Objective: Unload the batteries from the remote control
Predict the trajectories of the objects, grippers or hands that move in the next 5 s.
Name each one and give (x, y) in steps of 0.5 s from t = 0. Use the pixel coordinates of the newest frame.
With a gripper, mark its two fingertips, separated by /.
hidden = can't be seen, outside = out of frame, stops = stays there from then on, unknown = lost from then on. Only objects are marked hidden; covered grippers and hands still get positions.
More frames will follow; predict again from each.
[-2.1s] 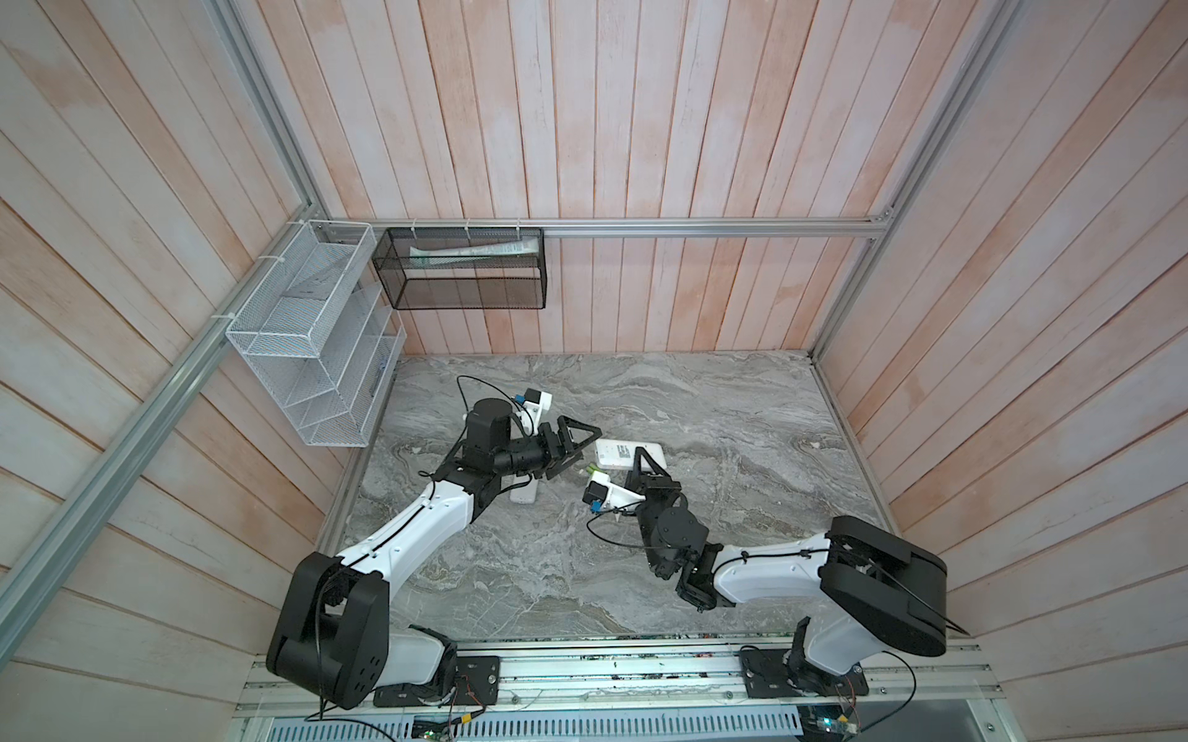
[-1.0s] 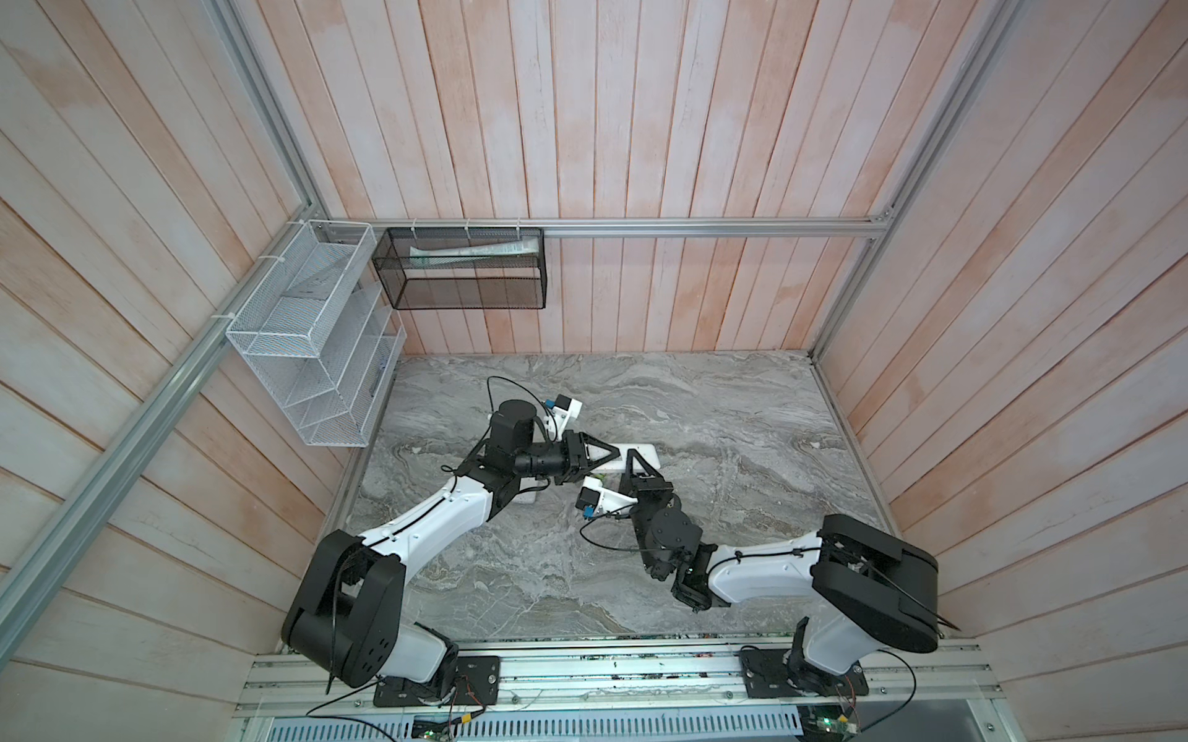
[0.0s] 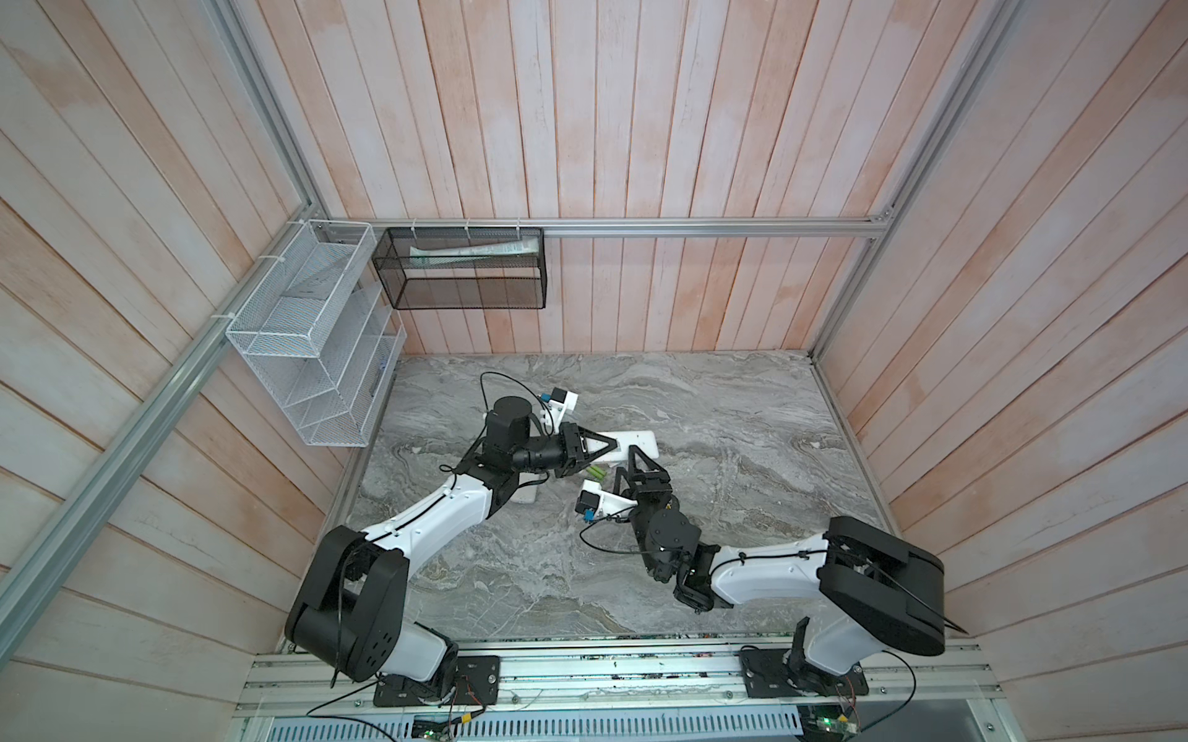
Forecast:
white remote control: (624, 445) (600, 449) (595, 461) (598, 456) (598, 456) (600, 453) (600, 453) (597, 455) stops
white battery cover: (646, 443) (622, 445) stops
left gripper: (618, 441)/(614, 447) (597, 443)/(593, 450) (592, 457)/(589, 463) stops
right gripper: (633, 443)/(635, 456) (649, 439)/(634, 462) (644, 450)/(664, 476) (628, 452)/(652, 473) (617, 450)/(636, 465) (614, 447)/(622, 454) stops

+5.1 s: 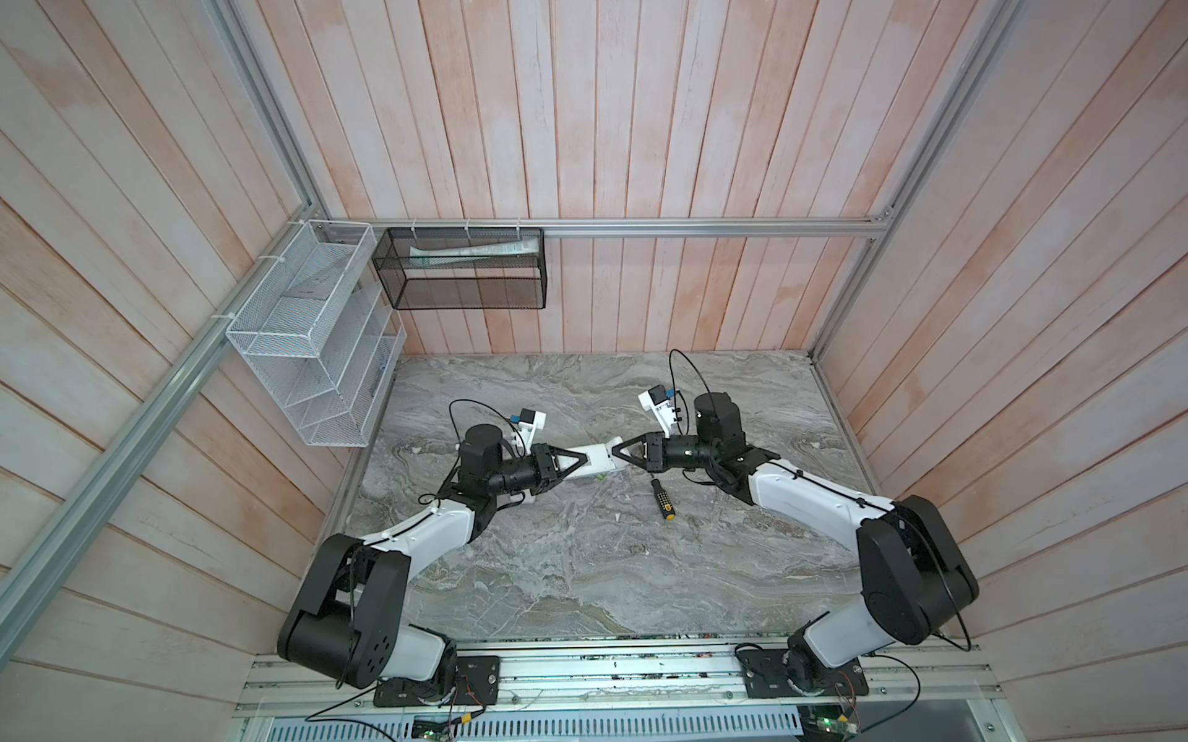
white remote control: (592, 460) (591, 461) (590, 464) (590, 464) (589, 464) (588, 465) (586, 472) (584, 482) stops
white battery cover: (616, 447) (638, 446) (674, 443) (674, 458) (674, 472) (675, 481) (676, 482) (676, 482) hidden hidden hidden
left gripper: (588, 454)/(585, 462) (588, 457)/(585, 463) (588, 460)/(585, 466) (588, 460)/(584, 466) (587, 460)/(583, 466) (586, 462)/(583, 467) (584, 468)/(582, 474) (583, 478)/(581, 484) (582, 482)/(580, 489) stops
right gripper: (611, 449)/(614, 454) (632, 447)/(635, 452) (666, 443)/(670, 449) (665, 455)/(669, 461) (664, 466)/(667, 473) (666, 472)/(675, 483) (667, 466)/(685, 486) (640, 476)/(668, 501) (608, 484)/(619, 514) (598, 476)/(588, 509) (590, 479)/(585, 506)

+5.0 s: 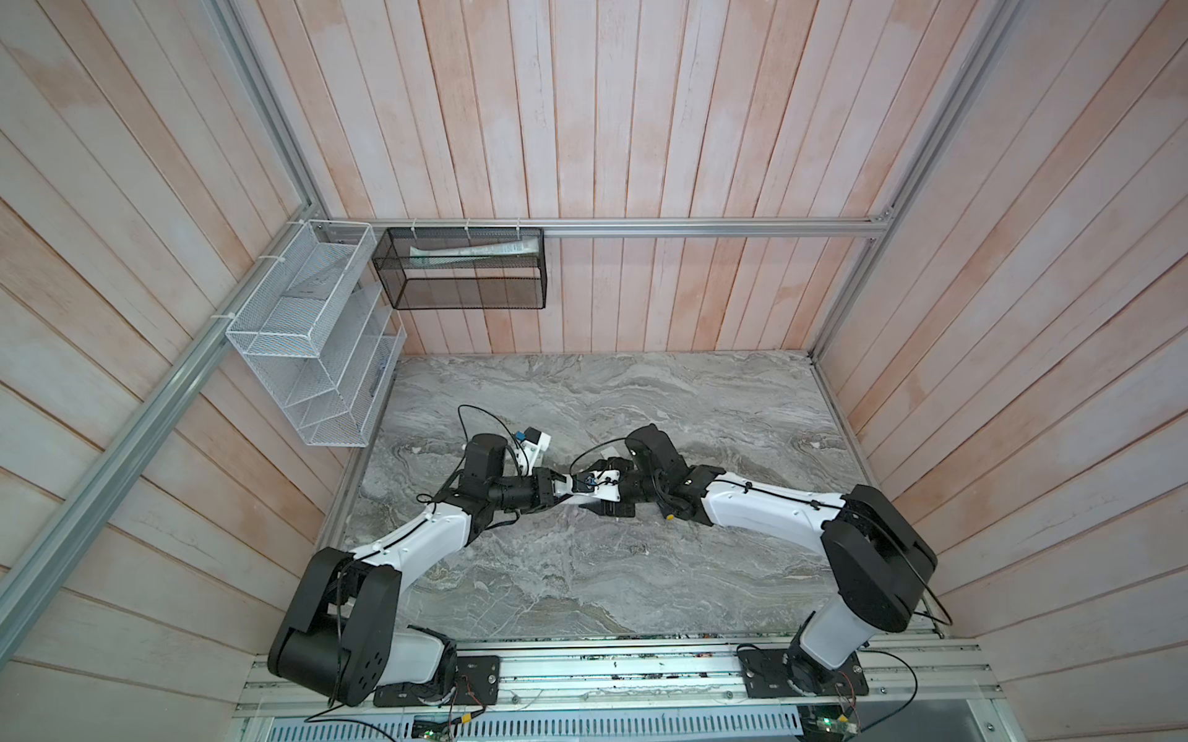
white remote control: (583, 488) (590, 495) (588, 507) (585, 512) stops
left gripper: (579, 479)/(575, 492) (564, 462)/(544, 482) (543, 454)/(528, 477) (535, 451)/(522, 475) (535, 452)/(522, 476) (535, 453)/(522, 477) (536, 453)/(523, 477) (537, 453)/(524, 477) (541, 455)/(527, 479) (550, 458)/(533, 481) (561, 462)/(544, 482)
right gripper: (590, 479)/(585, 506) (596, 486)/(588, 512) (592, 498)/(586, 521) (589, 503)/(583, 526) (586, 503)/(580, 527) (583, 503)/(577, 529) (597, 502)/(594, 526) (613, 500)/(610, 523) (633, 492)/(639, 516) (650, 487)/(667, 509) (655, 497)/(668, 510)

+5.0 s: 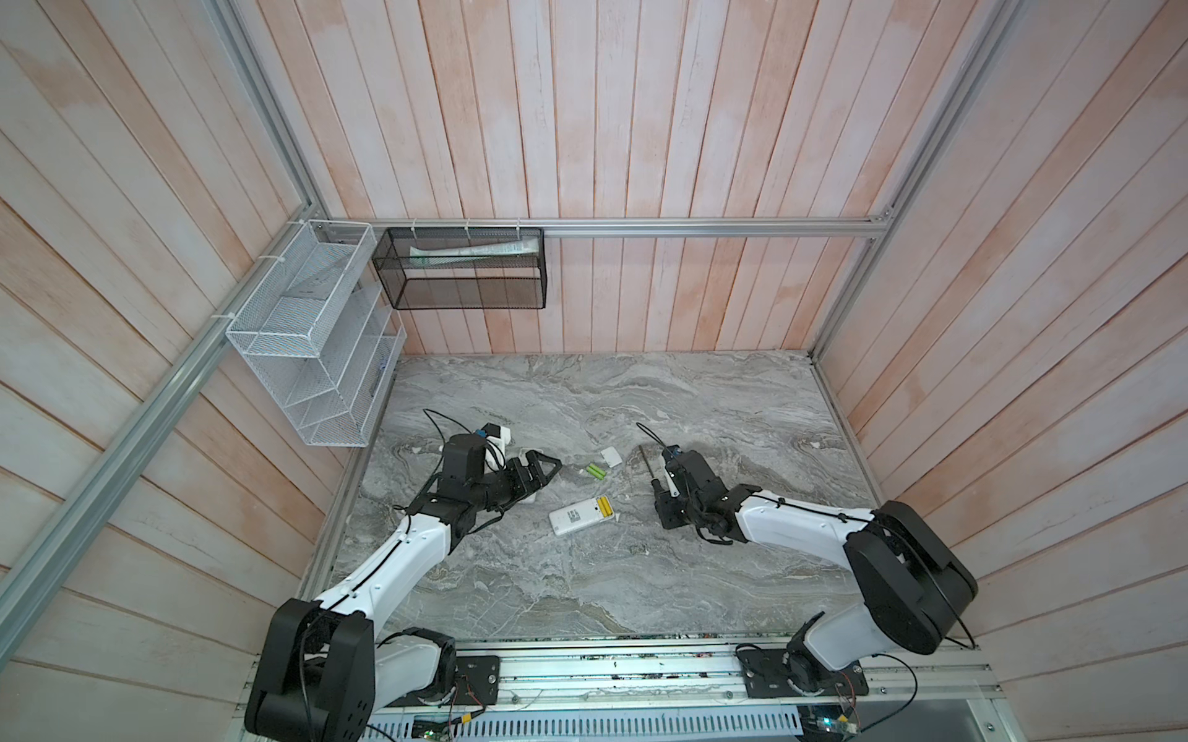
black and yellow screwdriver: (659, 488) (657, 486) (629, 482) (611, 484) (609, 484) (613, 483) (612, 482) (609, 481) (608, 478) stops
left gripper: (561, 462)/(544, 482) (564, 460)/(548, 482) (579, 460)/(561, 480) (594, 445)/(575, 466) (596, 448)/(585, 463) (600, 448)/(593, 457) (593, 448)/(588, 454) (582, 447)/(579, 454) stops
right gripper: (655, 497)/(668, 510) (657, 499)/(666, 506) (635, 497)/(644, 501) (618, 499)/(627, 499) (616, 499)/(626, 499) (620, 498)/(629, 498) (620, 495)/(629, 493) (620, 492)/(629, 487) (618, 492)/(629, 483) (612, 488)/(624, 478) (615, 481)/(624, 474)

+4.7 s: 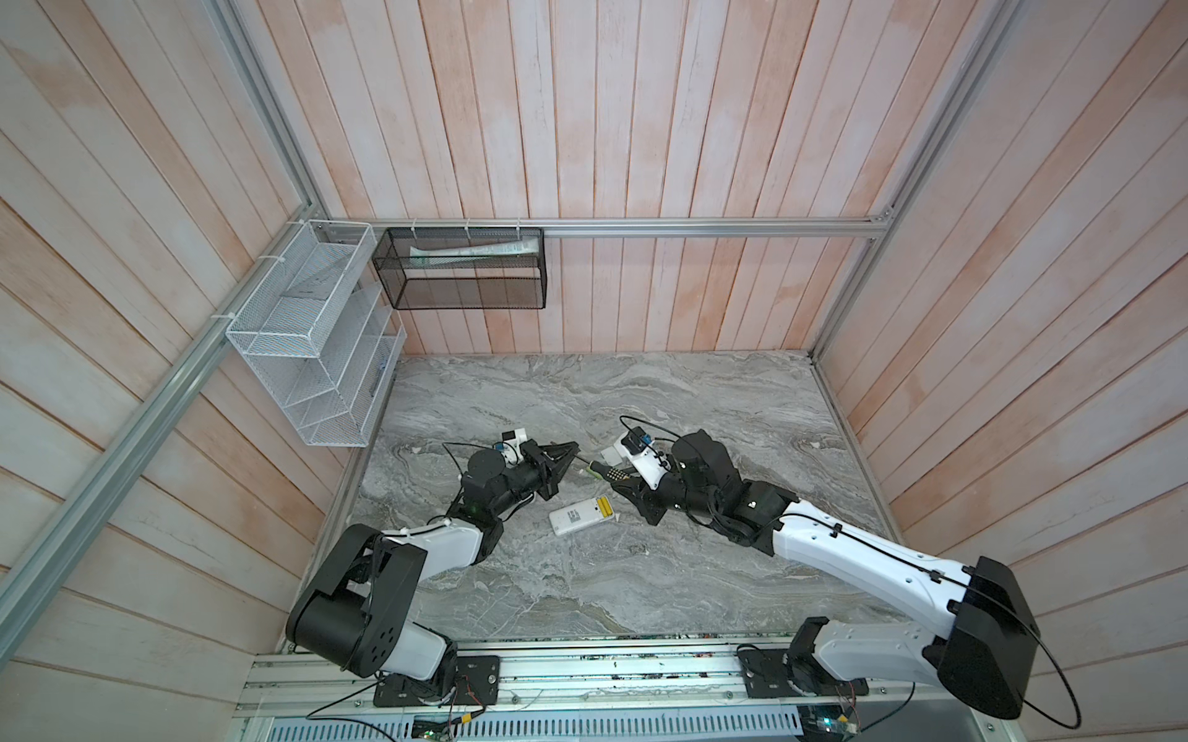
black and yellow screwdriver: (605, 471) (609, 466) (631, 477) (644, 488) (642, 494) (644, 501) (644, 507) (639, 515) (639, 521) stops
left gripper: (579, 443)/(575, 451) (579, 436)/(579, 469) (594, 440)/(570, 466) (577, 456)/(579, 479) (588, 498)/(572, 526) (586, 505)/(579, 538) (582, 505)/(577, 538) (576, 505)/(577, 534) (572, 504)/(576, 531) stops
right gripper: (611, 484)/(622, 477) (618, 479)/(626, 471) (640, 490)/(648, 484) (651, 499)/(659, 493) (652, 507)/(659, 499) (653, 514)/(661, 507) (653, 520)/(661, 512) (649, 528)/(657, 520) (651, 536)/(658, 528) (647, 541)/(655, 533) (645, 544)/(653, 537)

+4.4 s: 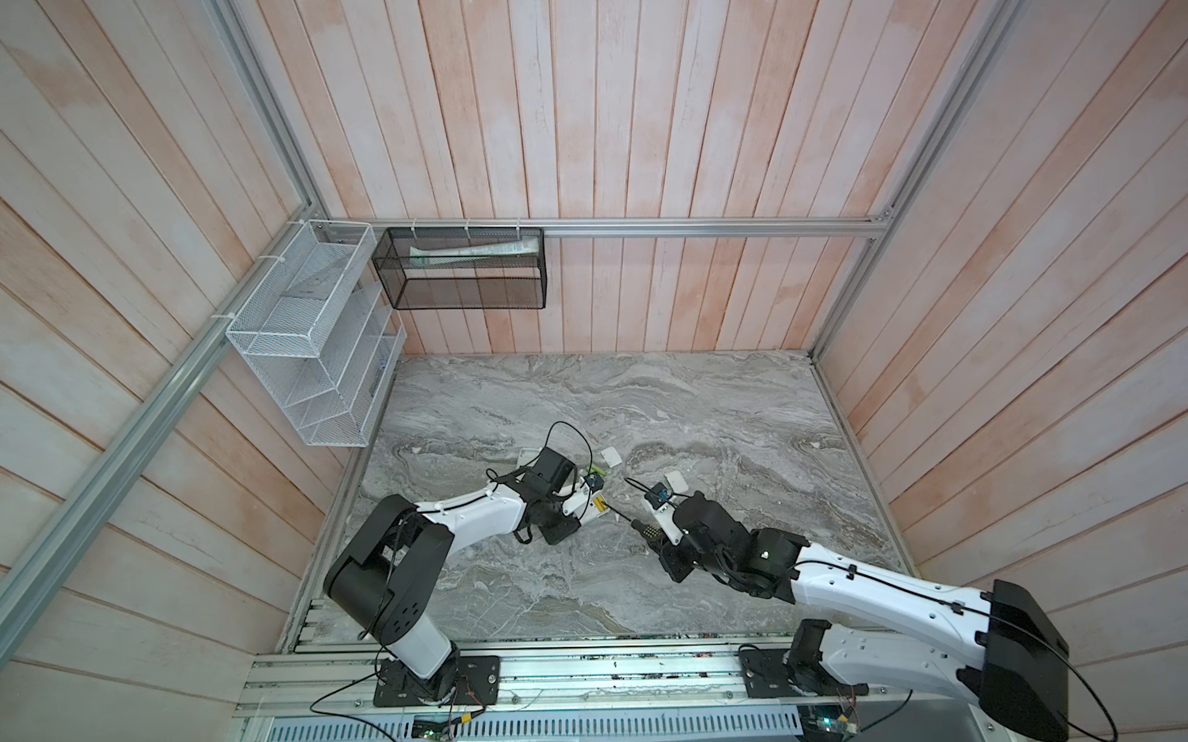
yellow battery: (601, 505) (601, 504) (600, 503) (600, 503) (600, 503) (598, 503) (598, 503) (597, 502) (596, 500) (610, 531) (618, 552)
right gripper: (648, 540)/(655, 532) (646, 543)/(654, 536) (643, 546)/(652, 540) (642, 547)/(651, 542) (642, 548)/(651, 543) (641, 550)/(650, 545) stops

